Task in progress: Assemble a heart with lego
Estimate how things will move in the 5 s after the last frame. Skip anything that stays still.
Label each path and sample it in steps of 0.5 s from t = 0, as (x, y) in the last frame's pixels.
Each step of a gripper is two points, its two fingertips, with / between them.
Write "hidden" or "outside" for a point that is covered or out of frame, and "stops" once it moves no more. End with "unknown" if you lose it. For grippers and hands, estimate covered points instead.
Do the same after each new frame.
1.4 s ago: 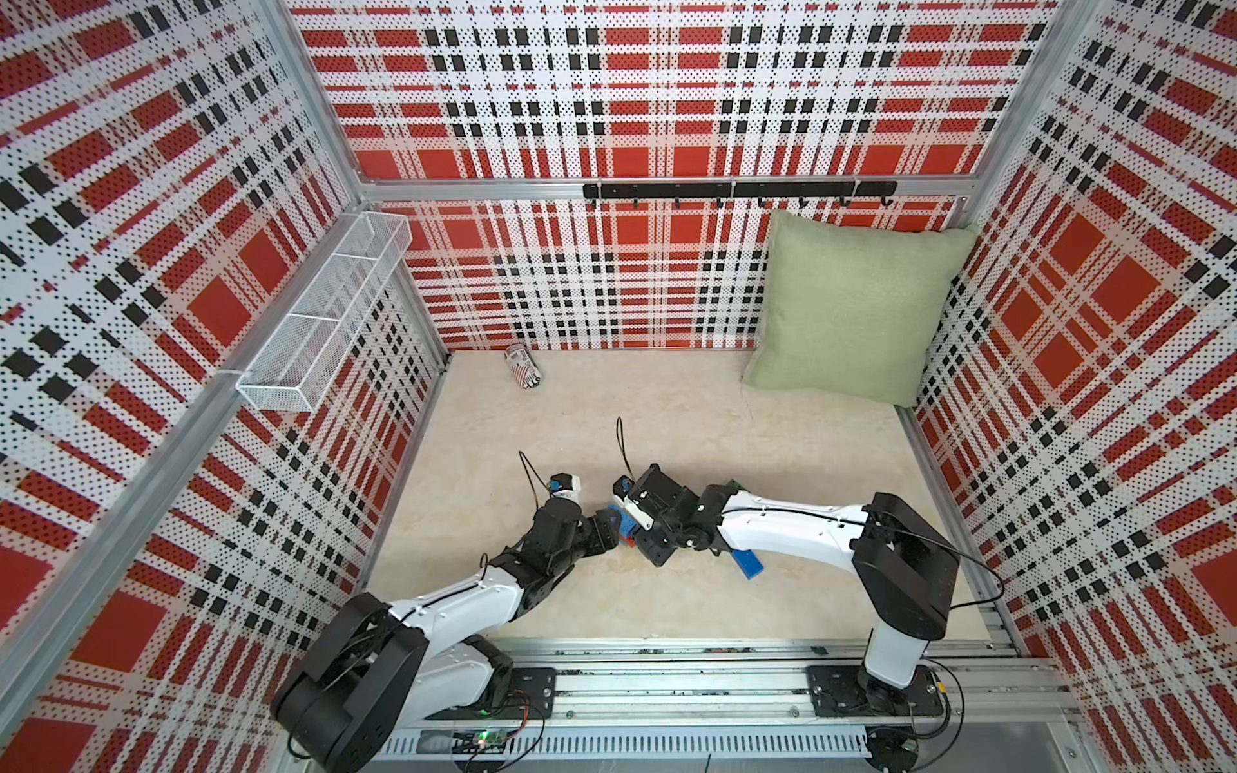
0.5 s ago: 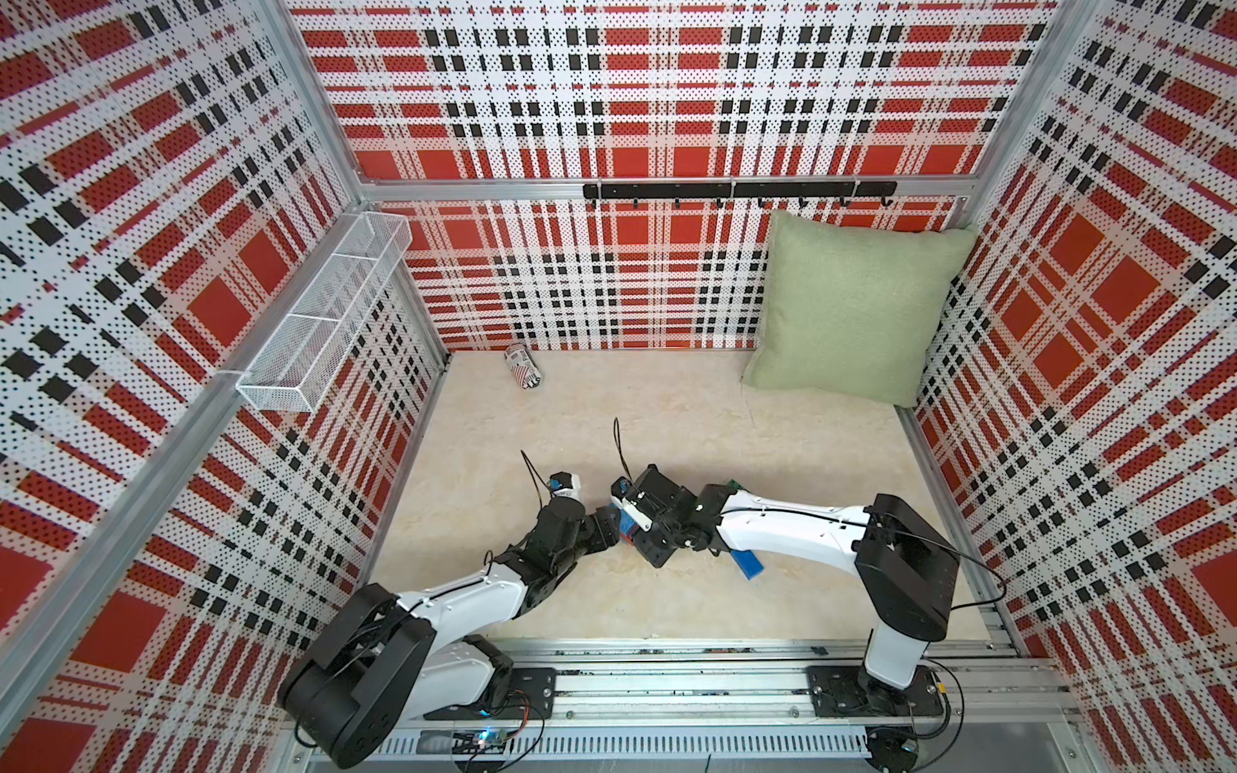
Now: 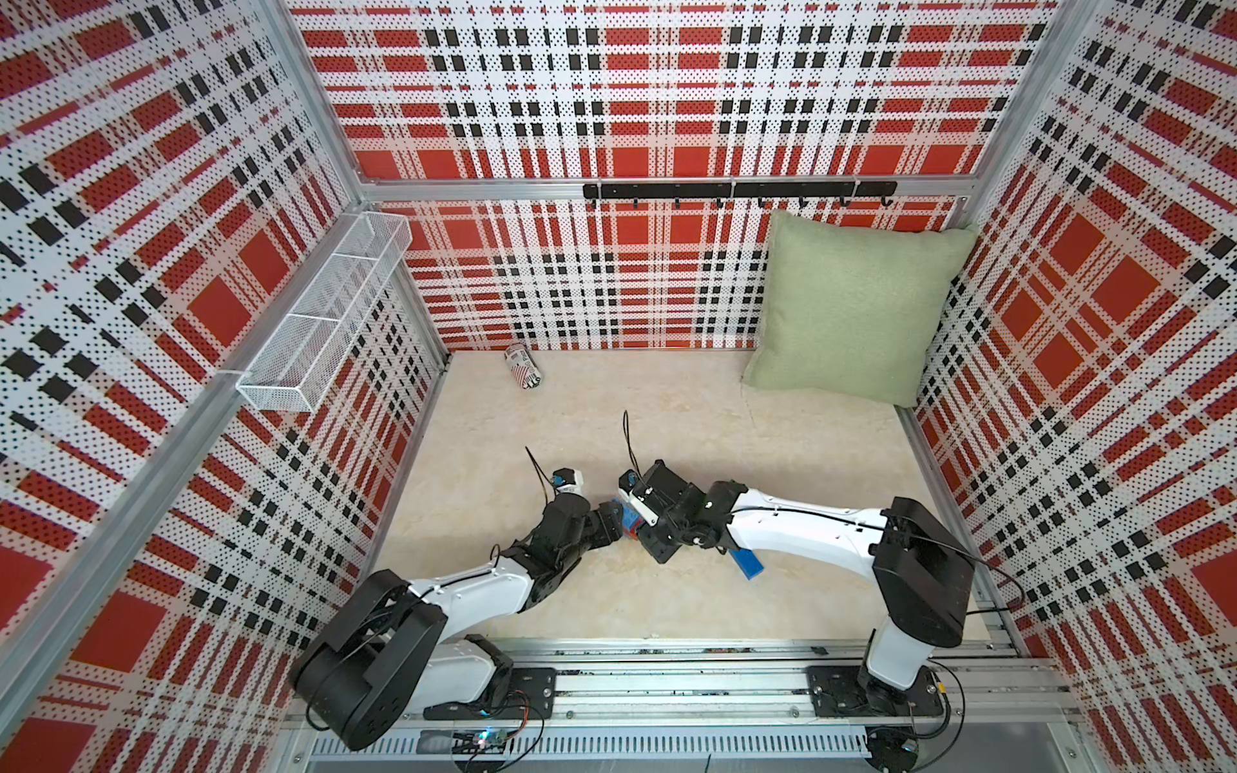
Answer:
long light blue brick: (628, 516) (629, 517) (630, 518) (627, 521) (623, 524) (622, 524) (622, 524) (630, 526) (636, 539) (638, 545) hidden
robot's right gripper: (644, 538)/(656, 526) (637, 520)/(650, 509) (642, 524)/(654, 514) (642, 525)/(655, 515) (639, 526)/(652, 515) (640, 526)/(653, 516) (640, 526)/(653, 515) (645, 525)/(657, 514) (652, 523)/(664, 511) (668, 546)/(680, 533) (664, 563)/(673, 548)

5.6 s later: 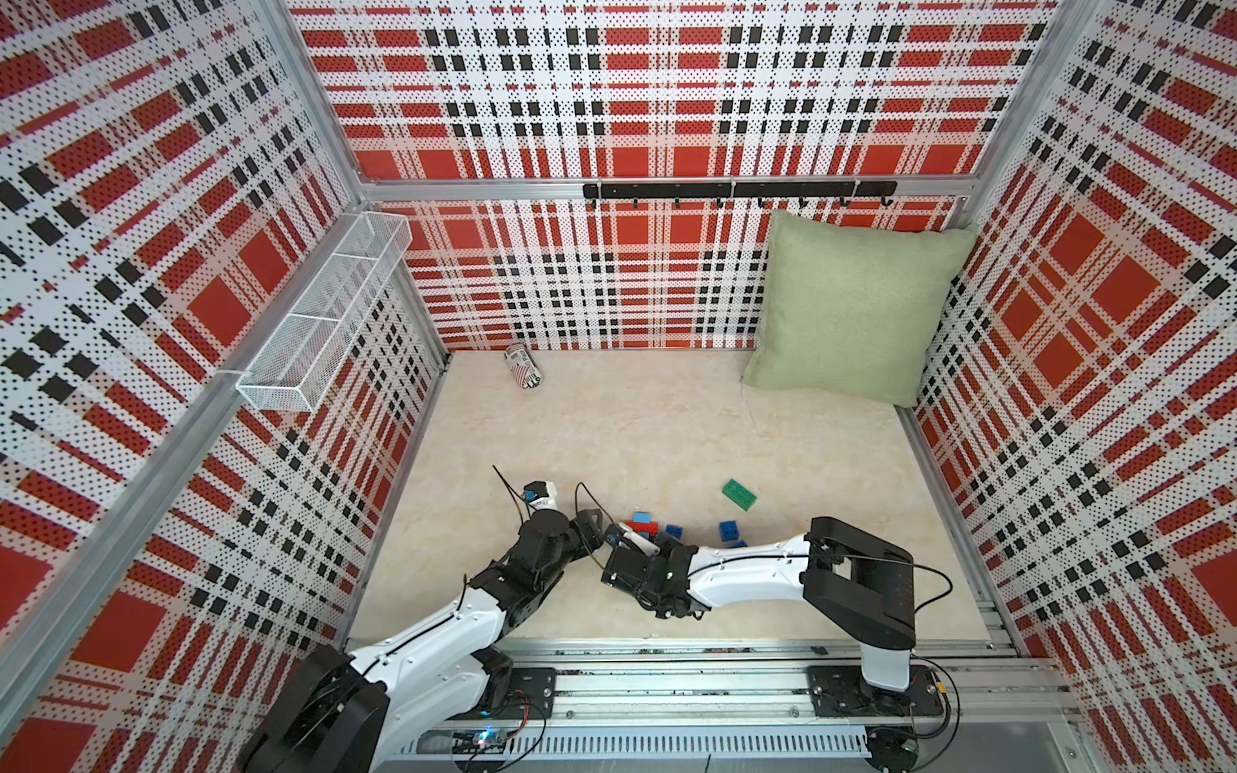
small blue brick: (673, 531) hidden (659, 547) (658, 545) (663, 543) (663, 542) (663, 539) hidden hidden hidden (671, 504)
robot's left gripper: (571, 526)/(601, 514) (572, 525)/(601, 513) (585, 530)/(614, 520) (585, 533)/(614, 523) (606, 536)/(633, 529) (617, 540)/(642, 532) (611, 526)/(636, 519) (619, 515)/(642, 513) (653, 525)/(671, 529) (669, 516)/(680, 520) (672, 511)/(677, 514)
robot's right gripper: (655, 557)/(667, 539) (661, 556)/(684, 527) (679, 551)/(702, 529) (677, 534)/(700, 515) (676, 528)/(698, 512) (661, 562)/(682, 542) (663, 550)/(675, 537) (664, 543)/(675, 528) (673, 530)/(685, 515) (671, 529)/(683, 513) (667, 536)/(690, 505)

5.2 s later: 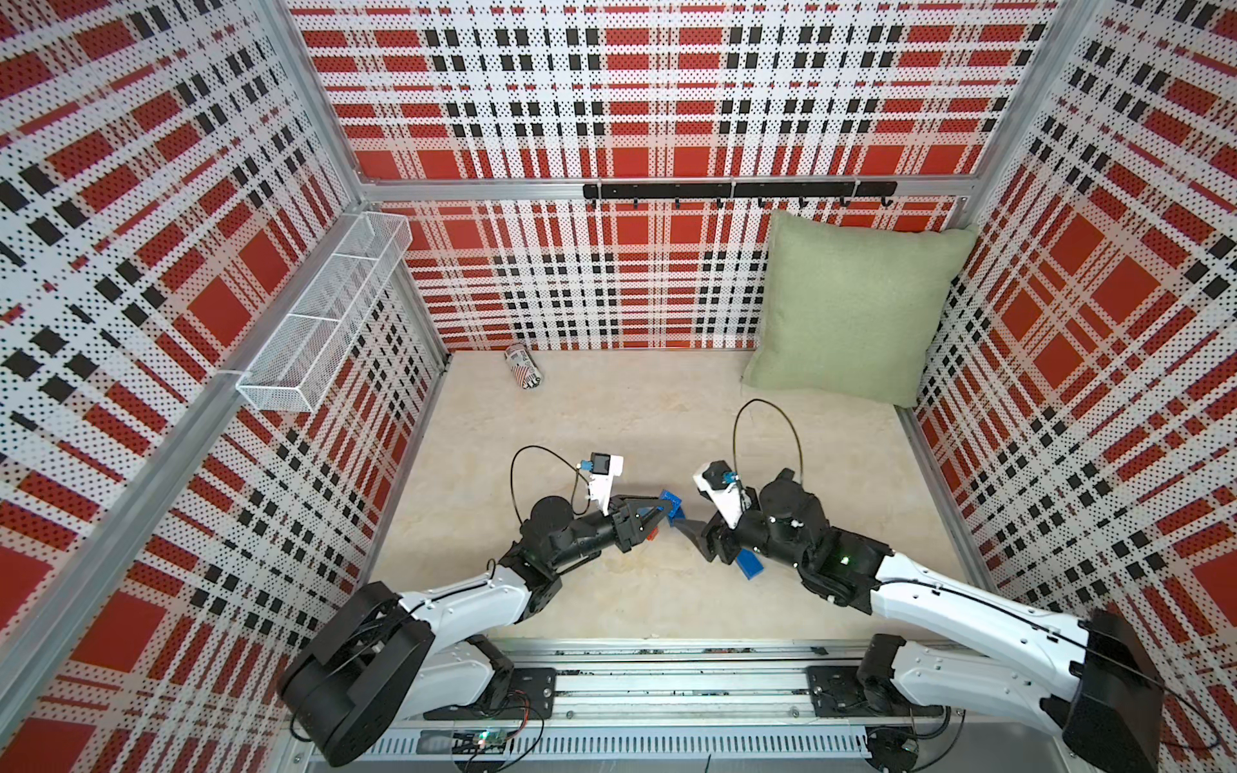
small blue brick: (671, 504) (673, 506) (677, 508) (682, 496) (670, 525) hidden hidden (651, 541) stops
robot's left gripper: (665, 502)/(671, 505) (670, 500)/(674, 505) (675, 503)/(677, 510) (669, 493)/(674, 511) (599, 490)/(623, 483) (591, 514)/(618, 504) (597, 513)/(622, 505) (601, 514)/(625, 506) (607, 514)/(630, 508) stops
robot's right gripper: (676, 521)/(699, 492) (682, 516)/(687, 500) (680, 512)/(681, 503) (680, 506)/(683, 499) (664, 537)/(673, 528) (651, 560)/(661, 551) (646, 552)/(655, 543) (651, 554)/(667, 539) (657, 551)/(674, 532) stops

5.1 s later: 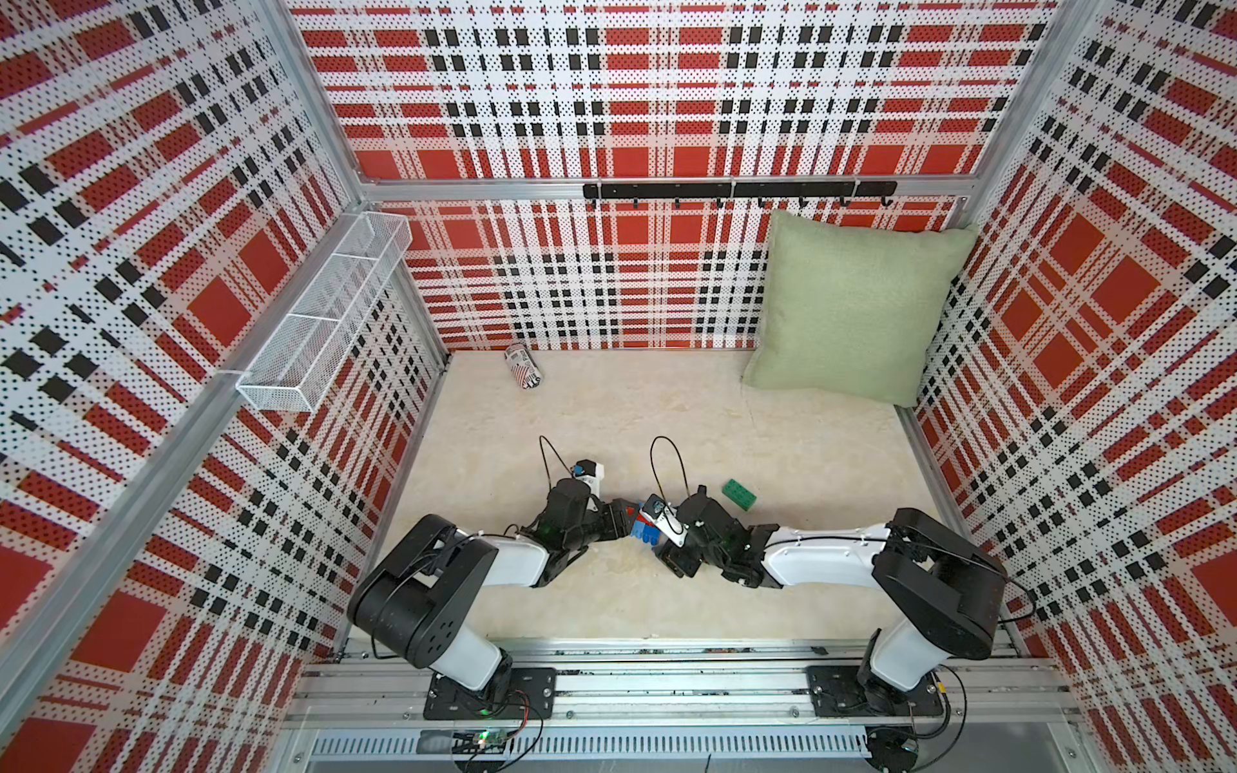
long blue brick: hidden hidden (746, 558) (746, 558) (746, 558) (746, 558) hidden hidden hidden hidden (655, 528)
robot's left gripper: (616, 512)/(639, 509) (616, 509)/(639, 506) (616, 509)/(639, 507) (617, 511)/(640, 509) (619, 512)/(640, 511) (611, 506)/(637, 503) (598, 483)/(627, 479) (595, 493)/(625, 488) (593, 494)/(623, 489) (621, 508)/(645, 508) (652, 521)/(674, 525)
robot's right gripper: (655, 549)/(674, 520) (645, 538)/(661, 505) (643, 543)/(656, 511) (644, 537)/(653, 515) (643, 537)/(652, 516) (641, 538)/(659, 501) (707, 528)/(745, 512) (733, 577)/(767, 567) (737, 565)/(752, 561) (690, 553)/(704, 541) (663, 537)/(675, 523)

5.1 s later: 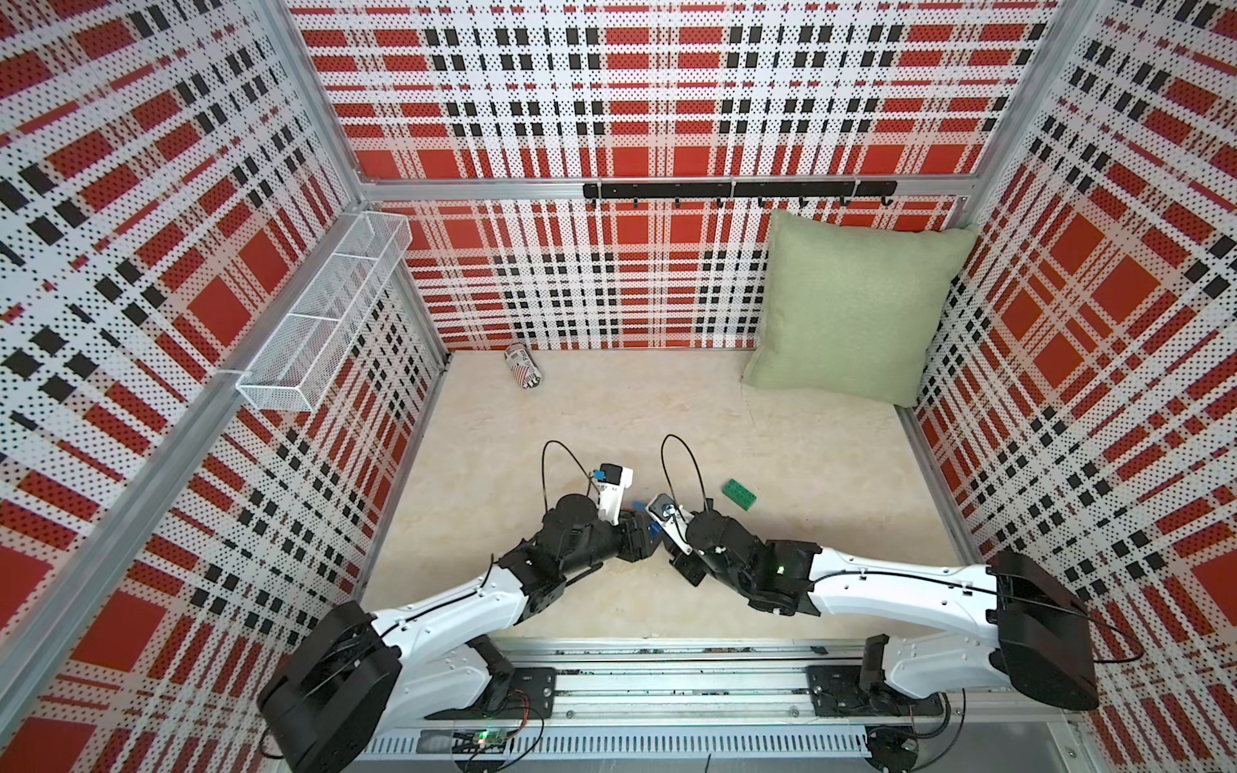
long blue brick: (655, 528) (653, 526) (655, 485) (669, 493) (662, 499) (626, 518) hidden hidden (611, 540) stops
robot's left gripper: (655, 519)/(674, 523) (656, 505)/(664, 507) (647, 475)/(653, 480) (662, 483)/(667, 492) (655, 477)/(663, 495) (576, 455)/(600, 456) (547, 490)/(569, 478) stops
robot's right gripper: (662, 537)/(673, 522) (654, 540)/(678, 509) (676, 517)/(687, 491) (671, 521)/(671, 503) (670, 507)/(670, 497) (634, 532)/(641, 521) (621, 557)/(627, 546) (614, 558)/(625, 537) (614, 540)/(638, 504) (623, 543)/(648, 503) (619, 551)/(644, 509)

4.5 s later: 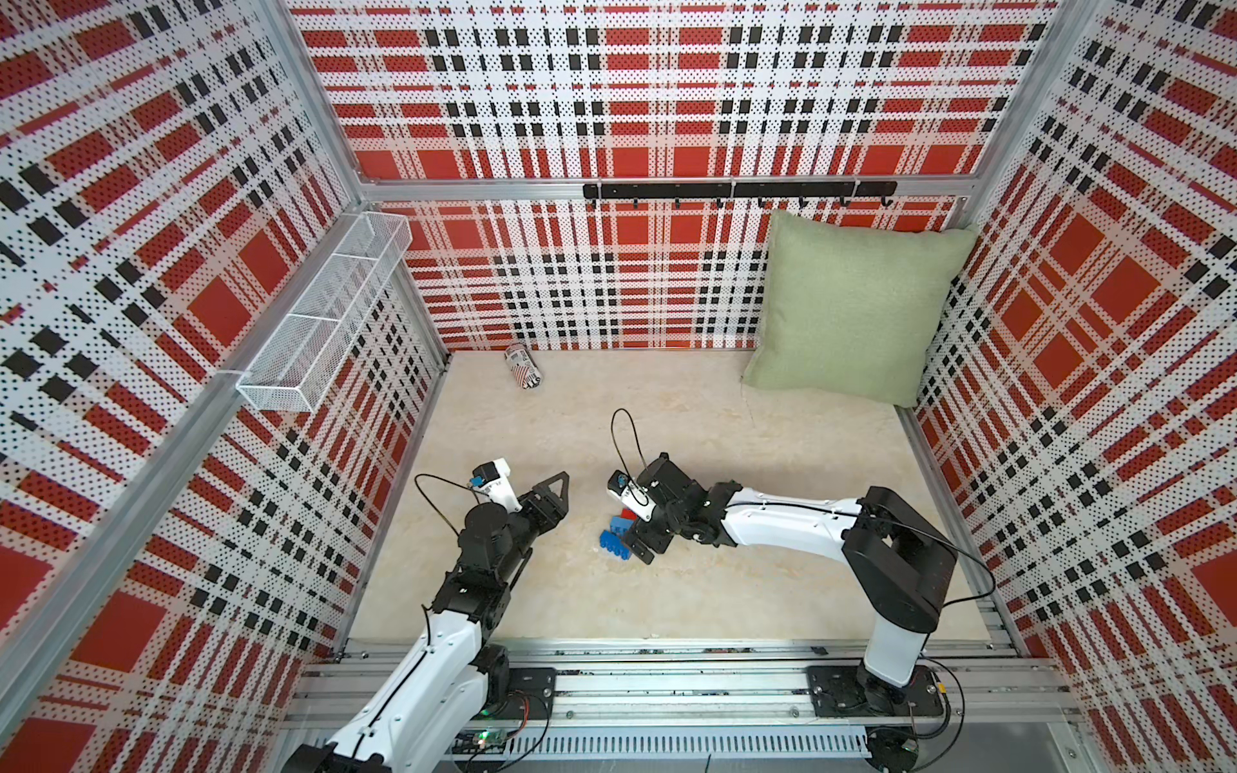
robot's right gripper: (622, 544)/(648, 503) (620, 550)/(645, 508) (621, 538)/(646, 496) (621, 539)/(645, 498) (647, 545)/(673, 506) (637, 535)/(664, 498) (631, 534)/(658, 496) (616, 526)/(642, 488) (615, 533)/(641, 495) stops

